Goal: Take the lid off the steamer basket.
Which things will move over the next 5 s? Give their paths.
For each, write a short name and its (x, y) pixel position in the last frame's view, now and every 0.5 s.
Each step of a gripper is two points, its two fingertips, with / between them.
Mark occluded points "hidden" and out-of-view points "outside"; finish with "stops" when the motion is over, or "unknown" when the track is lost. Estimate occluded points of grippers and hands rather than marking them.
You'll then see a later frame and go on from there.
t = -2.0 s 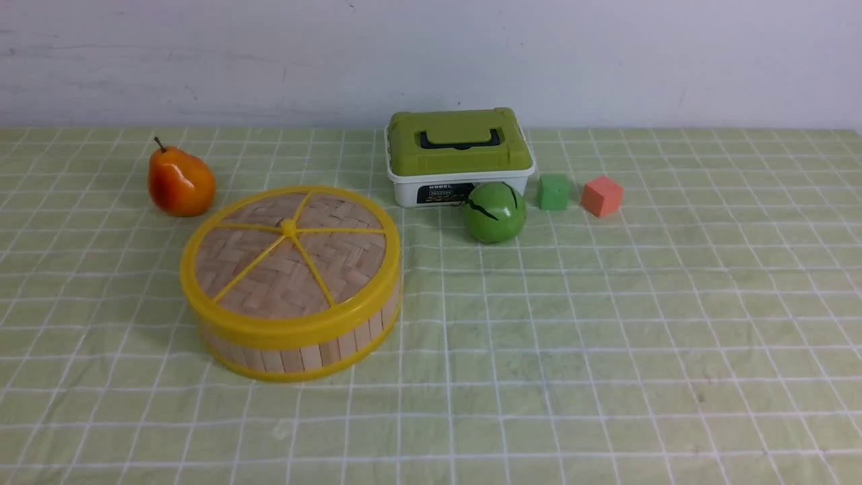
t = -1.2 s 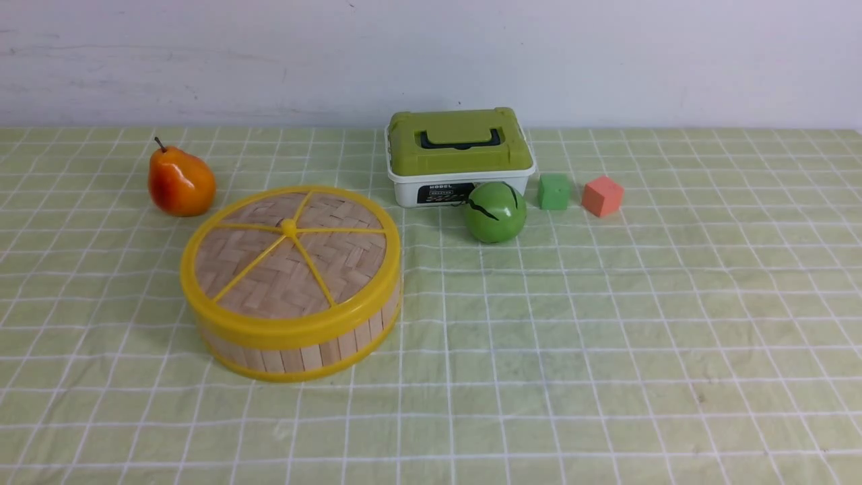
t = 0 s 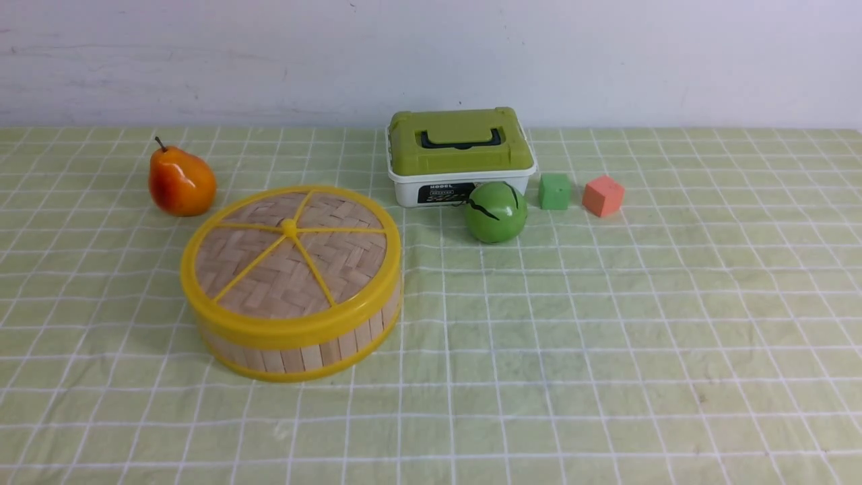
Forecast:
woven steamer lid with yellow rim: (291, 261) (291, 261) (291, 261) (291, 261) (291, 261) (291, 261) (291, 261) (291, 261) (291, 261) (291, 261) (324, 214)
robot's right gripper: outside outside outside outside (818, 85)/(819, 84) (471, 33)/(472, 32) (331, 155)/(333, 154) (300, 178)/(337, 158) (275, 221)/(312, 201) (274, 233)/(291, 223) (283, 210)/(291, 205)

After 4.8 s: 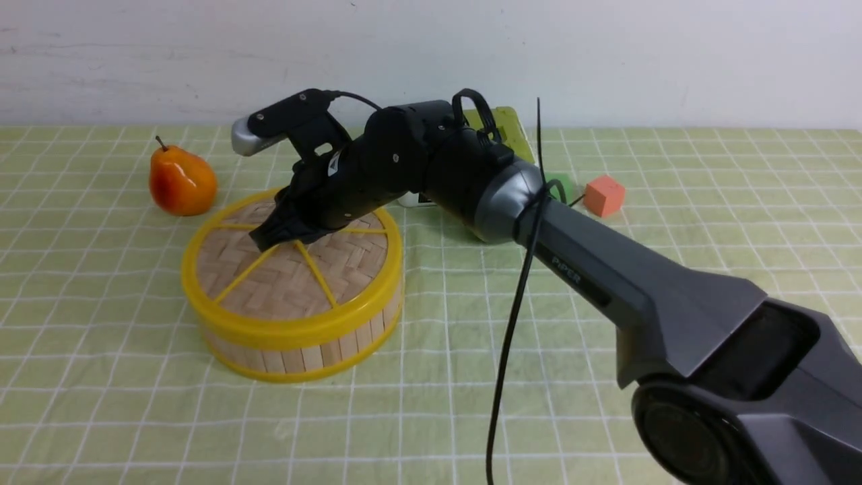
woven steamer lid with yellow rim: (291, 261) (375, 143) (575, 67) (589, 191) (602, 315) (603, 344) stops
robot's right gripper: (282, 226)/(289, 222) (304, 86)/(313, 81) outside (615, 232)/(624, 229) (592, 298)/(601, 295) (600, 196)/(651, 179) outside outside outside outside outside

